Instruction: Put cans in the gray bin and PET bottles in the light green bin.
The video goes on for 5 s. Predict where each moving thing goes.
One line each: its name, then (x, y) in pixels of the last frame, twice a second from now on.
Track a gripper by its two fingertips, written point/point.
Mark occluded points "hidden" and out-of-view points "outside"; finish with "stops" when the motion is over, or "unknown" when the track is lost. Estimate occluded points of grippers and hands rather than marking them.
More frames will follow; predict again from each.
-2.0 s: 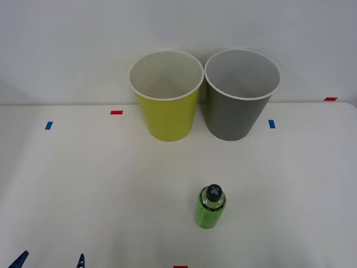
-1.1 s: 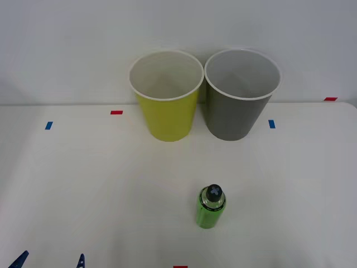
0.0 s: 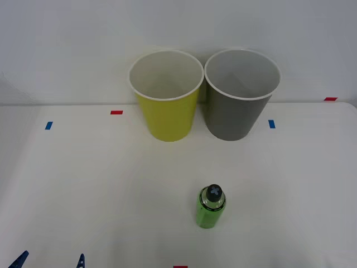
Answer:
robot's right gripper: outside outside outside outside outside outside/(313, 256) (231, 253)/(270, 229) (208, 243)/(245, 217) (194, 222)/(230, 200) (189, 205)/(224, 185) (192, 199)/(220, 183)

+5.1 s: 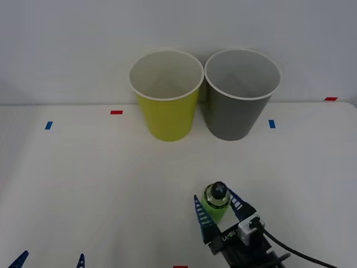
green PET bottle with black cap: (215, 204) (218, 203) (226, 187) (230, 158) (233, 133) (238, 115) (245, 101) (225, 64) (187, 30) (157, 8) (153, 4)
robot's right gripper: (196, 197)/(217, 185) (205, 191)/(212, 188) (213, 174)/(220, 171) (221, 145)/(228, 143) (220, 117)/(228, 114) (224, 103)/(232, 102) (234, 86)/(243, 85) (217, 50)/(227, 49) (165, 15)/(175, 14) outside outside

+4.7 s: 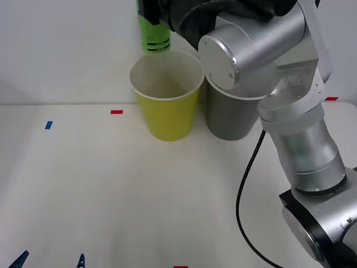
green PET bottle with black cap: (152, 2) (153, 5) (157, 17) (161, 35) (164, 63) (167, 91) (168, 105) stops
robot's right gripper: outside outside outside outside outside outside outside (202, 1)/outside (243, 51)/(294, 44) (267, 99)/(316, 90) (277, 111)/(328, 105)

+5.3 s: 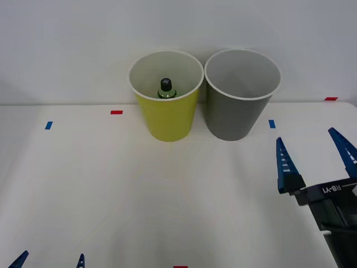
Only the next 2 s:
robot's right gripper: (282, 141)/(330, 131) (305, 195)/(356, 190) (308, 238)/outside (311, 247)/outside (311, 247)/outside

